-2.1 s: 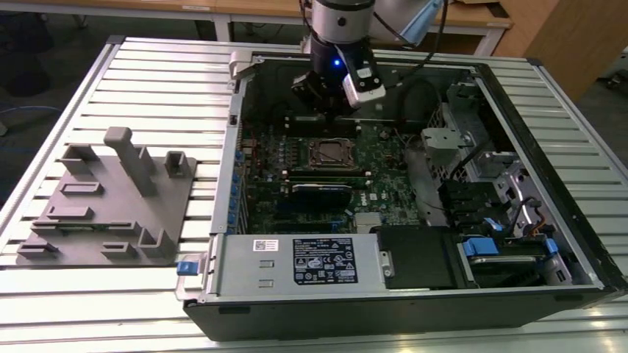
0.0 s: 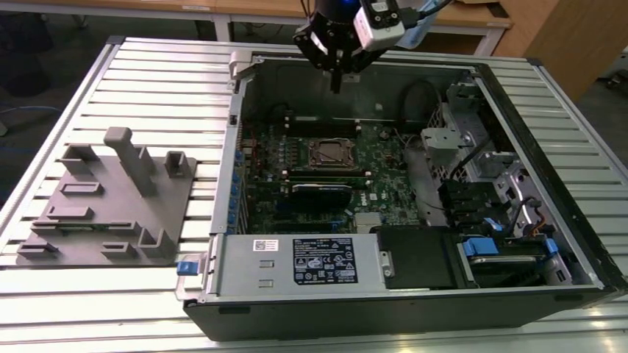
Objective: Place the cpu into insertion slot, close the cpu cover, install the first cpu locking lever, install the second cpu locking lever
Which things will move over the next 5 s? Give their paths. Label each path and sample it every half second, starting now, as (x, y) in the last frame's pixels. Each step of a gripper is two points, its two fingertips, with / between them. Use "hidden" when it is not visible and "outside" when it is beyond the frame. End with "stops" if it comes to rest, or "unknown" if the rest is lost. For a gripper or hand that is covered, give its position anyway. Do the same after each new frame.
gripper: (335, 94)/(335, 94) (335, 94)/(335, 94) (335, 94)/(335, 94) (335, 96)/(334, 96) (334, 97)/(334, 97) (334, 99)/(334, 99) (334, 102)/(334, 102) (333, 106)/(333, 106) stops

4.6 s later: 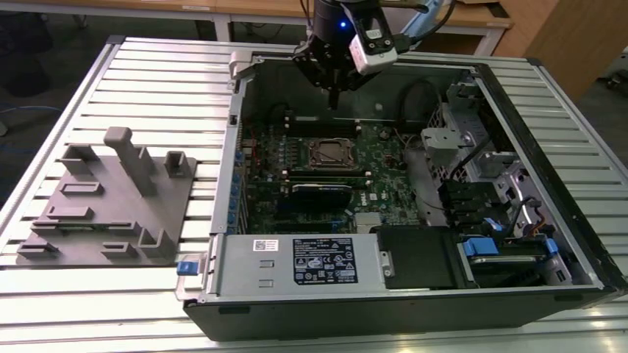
gripper: (333, 110)/(333, 110) (333, 110)/(333, 110) (333, 111)/(333, 111) (333, 112)/(333, 112) (333, 113)/(333, 113) (333, 114)/(333, 114) (333, 116)/(333, 116) (333, 118)/(333, 118) (333, 121)/(333, 121) stops

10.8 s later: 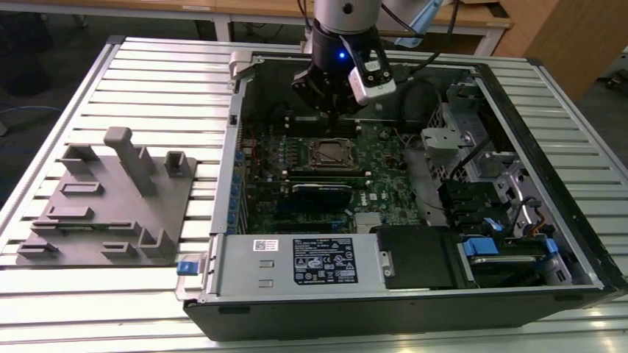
gripper: (332, 132)/(332, 132) (332, 133)/(332, 133) (332, 137)/(332, 137) (332, 138)/(332, 138) (332, 139)/(332, 139) (331, 140)/(331, 140) (332, 140)/(331, 140) (331, 141)/(331, 141) (331, 142)/(331, 142) (331, 144)/(331, 144) (331, 147)/(331, 147)

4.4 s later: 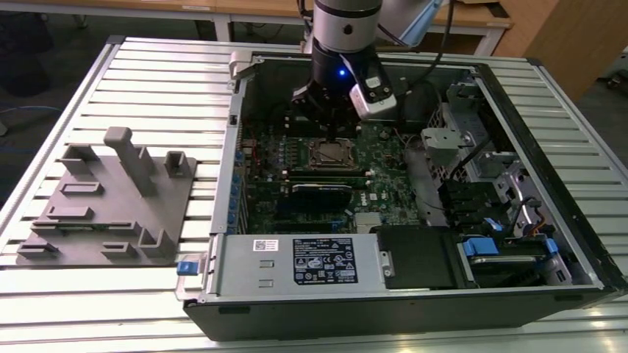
gripper: (331, 143)/(331, 143) (331, 147)/(331, 147) (330, 150)/(330, 150) (330, 152)/(330, 152) (329, 154)/(329, 154) (329, 156)/(329, 156) (328, 158)/(328, 158) (327, 160)/(326, 160) (325, 162)/(325, 162) stops

